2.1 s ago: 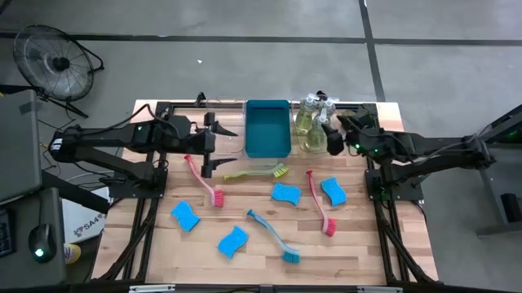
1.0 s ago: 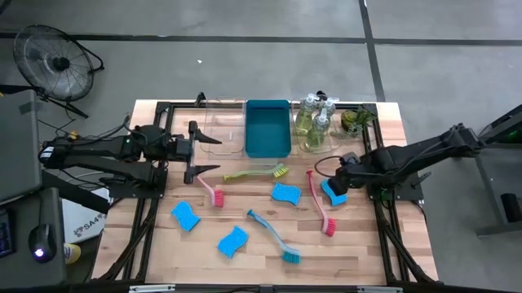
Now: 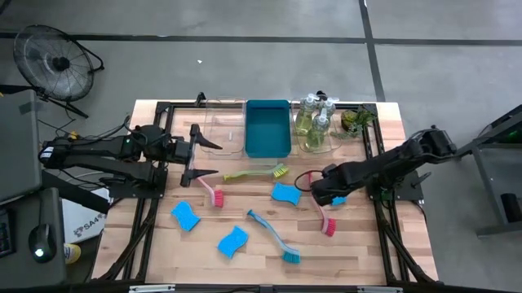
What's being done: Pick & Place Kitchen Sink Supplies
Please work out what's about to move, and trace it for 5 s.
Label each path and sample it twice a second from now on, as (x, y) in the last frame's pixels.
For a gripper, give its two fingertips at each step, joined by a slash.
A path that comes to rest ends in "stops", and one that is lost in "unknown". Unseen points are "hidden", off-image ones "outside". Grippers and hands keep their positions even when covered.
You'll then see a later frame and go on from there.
blue sponge: (334, 191) (334, 191) (335, 191) (336, 191) (335, 192) (334, 192) (324, 191) (305, 180) (294, 169) (293, 163) (292, 162)
robot's left gripper: (222, 149)/(219, 171) (222, 153)/(217, 175) (222, 155)/(216, 176) (222, 154)/(216, 176) (222, 152)/(217, 174) (222, 151)/(218, 173) (227, 154)/(221, 176) (240, 157)/(234, 179) (251, 153)/(247, 175) (263, 151)/(259, 173) (282, 152)/(279, 173)
robot's right gripper: (329, 196)/(343, 188) (325, 194)/(343, 185) (323, 198)/(340, 191) (326, 197)/(340, 191) (329, 196)/(338, 192) (331, 194)/(334, 193) (316, 193)/(317, 192) (292, 182)/(292, 182) (283, 168)/(283, 167) (283, 164)/(283, 163) (283, 164)/(283, 163)

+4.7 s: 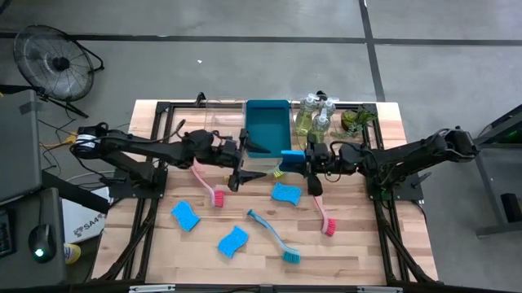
blue sponge: (293, 162) (292, 163) (292, 163) (292, 165) (292, 166) (292, 166) (287, 159) (277, 142) (266, 122) (261, 110) (259, 109)
robot's left gripper: (271, 152)/(267, 174) (290, 152)/(287, 173) (293, 152)/(292, 170) (293, 158)/(292, 165) (292, 162)/(292, 163) (292, 162)/(292, 163) (291, 159)/(291, 160) (279, 136)/(278, 136) (267, 118)/(267, 118) (264, 106)/(264, 106) (263, 105)/(263, 106)
robot's right gripper: (283, 163)/(283, 162) (283, 165)/(283, 164) (283, 167)/(283, 165) (283, 167)/(283, 166) (283, 167)/(283, 165) (283, 167)/(283, 162) (283, 177)/(283, 163) (291, 177)/(292, 163) (290, 173)/(293, 160) (290, 169)/(294, 157) (290, 167)/(294, 156)

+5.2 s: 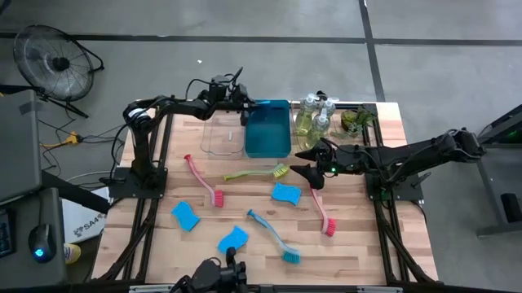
blue sponge: (259, 108) (259, 108) (259, 108) (259, 108) (259, 119) (259, 133) stops
robot's left gripper: (262, 105)/(262, 105) (261, 104)/(262, 104) (262, 105)/(262, 105) (262, 104)/(263, 107) (262, 103)/(263, 108) (263, 100)/(264, 105) (262, 95)/(262, 102) (268, 126)/(265, 133) (265, 167)/(262, 173) (261, 180)/(259, 187) (261, 182)/(259, 189)
robot's right gripper: (290, 167)/(294, 155) (290, 167)/(294, 155) (290, 167)/(294, 156) (290, 167)/(294, 156) (290, 167)/(294, 156) (290, 167)/(294, 156) (290, 167)/(294, 156) (291, 169)/(296, 157) (293, 177)/(297, 165) (299, 184)/(302, 171) (312, 186)/(320, 177)

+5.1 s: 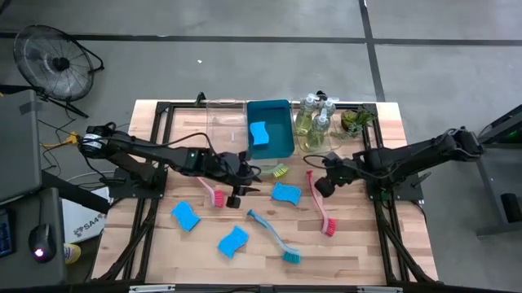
pink dish brush: (322, 208) (322, 208) (322, 208) (324, 207) (317, 203) (300, 190) (292, 175) (297, 167) (292, 158) (285, 152) (274, 152)
robot's left gripper: (261, 181)/(260, 189) (261, 181)/(260, 188) (262, 181)/(259, 188) (261, 181)/(259, 188) (262, 181)/(260, 188) (265, 180)/(263, 188) (277, 174)/(275, 183) (280, 152)/(279, 160) (280, 143)/(279, 160) (280, 138)/(279, 156) (280, 138)/(279, 157)
robot's right gripper: (315, 187)/(324, 179) (318, 211)/(328, 204) (316, 218)/(328, 212) (323, 216)/(327, 214) (317, 213)/(319, 212) (297, 206)/(298, 204) (289, 191)/(289, 189) (295, 182)/(295, 179) (289, 175)/(289, 171) (282, 167)/(282, 163) (270, 167)/(270, 164)

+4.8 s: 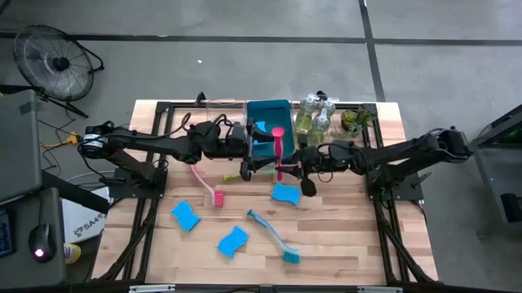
pink dish brush: (279, 151) (269, 153) (269, 154) (269, 157) (269, 156) (268, 146) (249, 135) (231, 125) (226, 115) stops
robot's left gripper: (280, 139)/(279, 157) (280, 140)/(279, 156) (280, 146)/(279, 153) (280, 149)/(279, 154) (280, 150)/(280, 154) (278, 138)/(278, 142) (258, 131)/(257, 135) (244, 129)/(243, 132) (241, 124)/(240, 127) (240, 128)/(239, 131) (236, 129)/(234, 132)
robot's right gripper: (276, 168)/(275, 164) (269, 168)/(269, 165) (269, 170)/(269, 166) (269, 169)/(269, 164) (270, 174)/(269, 164) (279, 161)/(280, 148) (283, 163)/(285, 151) (283, 160)/(285, 148) stops

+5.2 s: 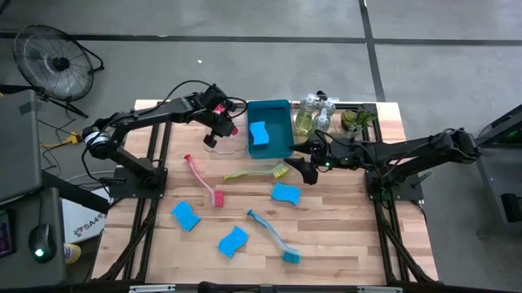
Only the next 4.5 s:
pink dish brush: (226, 119) (228, 129) stops
robot's left gripper: (236, 128)/(234, 131) (234, 128)/(230, 136) (232, 127)/(227, 136) (226, 124)/(222, 134) (214, 141)/(209, 151) (215, 161)/(207, 169) (215, 169)/(206, 177) (221, 174)/(213, 182) (218, 183)/(209, 188) (211, 185)/(203, 190)

